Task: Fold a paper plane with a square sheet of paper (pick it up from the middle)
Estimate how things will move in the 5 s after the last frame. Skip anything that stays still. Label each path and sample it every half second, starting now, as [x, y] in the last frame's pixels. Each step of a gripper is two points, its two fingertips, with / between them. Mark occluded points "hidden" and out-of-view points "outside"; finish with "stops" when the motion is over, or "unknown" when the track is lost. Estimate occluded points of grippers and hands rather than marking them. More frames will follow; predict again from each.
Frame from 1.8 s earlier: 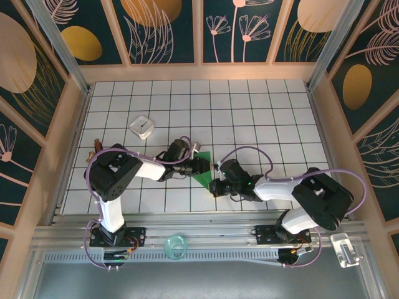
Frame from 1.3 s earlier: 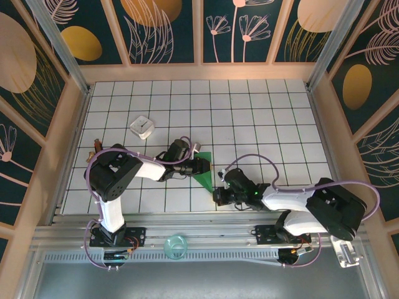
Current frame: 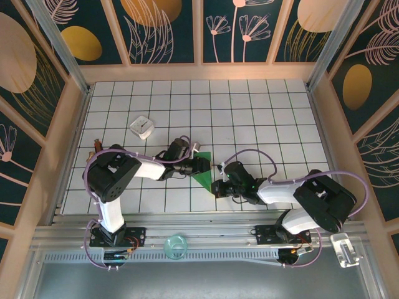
green folded paper sheet: [203, 169] [203, 169] [202, 169] [202, 168] [202, 167] [202, 166] [201, 166] [200, 168] [199, 169] [212, 156] [225, 143]
robot's left gripper: [207, 169]/[211, 167] [205, 175]/[207, 174] [209, 177]/[210, 177] [207, 175]/[207, 175] [202, 167]/[203, 167] [200, 158]/[201, 157] [196, 147]/[198, 146] [184, 150]/[189, 147] [182, 158]/[187, 155] [182, 158]/[187, 155] [168, 147]/[173, 143]
robot's right gripper: [212, 189]/[212, 189] [212, 188]/[212, 188] [212, 189]/[212, 189] [210, 188]/[210, 188] [209, 188]/[209, 188] [208, 188]/[208, 188] [208, 188]/[208, 188] [213, 181]/[215, 181] [206, 171]/[211, 171] [204, 172]/[204, 172] [230, 138]/[230, 138]

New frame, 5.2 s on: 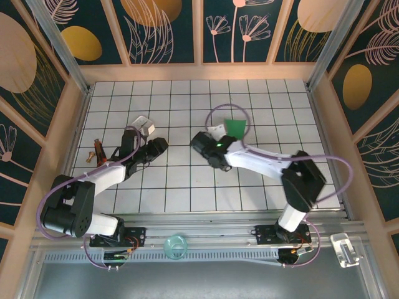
green folded paper sheet: [231, 138] [220, 153] [209, 168] [209, 165] [208, 166] [208, 168] [209, 170] [209, 170] [208, 169] [210, 167] [212, 166]
robot's left gripper: [162, 148]/[167, 143] [148, 148]/[154, 142] [167, 152]/[172, 148] [201, 163]/[204, 161] [201, 165]/[202, 165] [203, 162]/[204, 161] [203, 162]/[204, 162] [196, 161]/[199, 160] [203, 170]/[203, 170] stops
robot's right gripper: [231, 144]/[231, 144] [206, 169]/[208, 167] [202, 168]/[207, 166] [214, 170]/[214, 170] [210, 175]/[210, 175] [205, 178]/[206, 178] [203, 184]/[203, 184] [204, 185]/[205, 185] [204, 183]/[205, 183] [225, 169]/[229, 171] [222, 170]/[227, 173]

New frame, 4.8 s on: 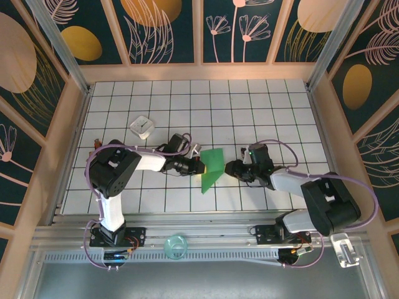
green folded paper sheet: [212, 166] [212, 166] [211, 164] [211, 164] [211, 165] [211, 168] [210, 170] [210, 173] stops
robot's left gripper: [205, 172]/[205, 172] [205, 171]/[205, 171] [204, 171]/[211, 174] [204, 173]/[213, 180] [207, 173]/[209, 175] [206, 178]/[206, 178] [206, 179]/[206, 179] [207, 183]/[207, 183] [207, 185]/[207, 185] stops
robot's right gripper: [225, 170]/[230, 172] [222, 169]/[222, 169] [218, 166]/[218, 166] [218, 166]/[218, 166] [218, 166]/[218, 166] [223, 160]/[225, 163] [223, 151]/[227, 153] [221, 155]/[225, 156] [218, 162]/[223, 163] [228, 157]/[234, 160] [222, 163]/[229, 165]

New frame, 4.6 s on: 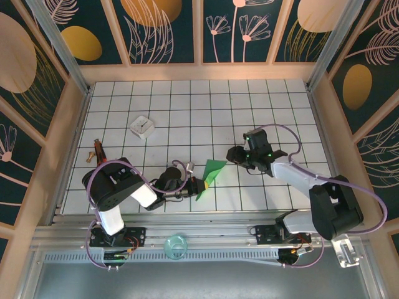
robot's right gripper: [229, 156]/[235, 159] [222, 163]/[228, 166] [224, 161]/[224, 161] [225, 162]/[225, 162] [226, 163]/[226, 163] [225, 158]/[229, 159] [224, 159]/[228, 159] [213, 169]/[214, 169] [214, 173]/[214, 173] stops

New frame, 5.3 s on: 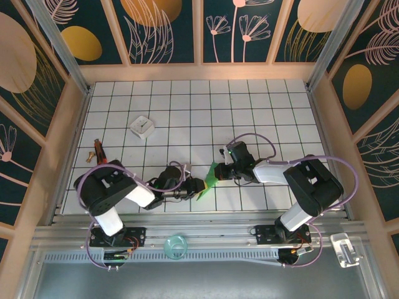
robot's left gripper: [204, 188]/[207, 186] [210, 185]/[212, 184] [207, 190]/[208, 190] [205, 191]/[206, 191] [205, 193]/[205, 193] [204, 195]/[204, 195] [201, 200]/[201, 200] [199, 197]/[199, 197] [204, 190]/[205, 190] [203, 192]/[203, 192] [202, 193]/[203, 193]

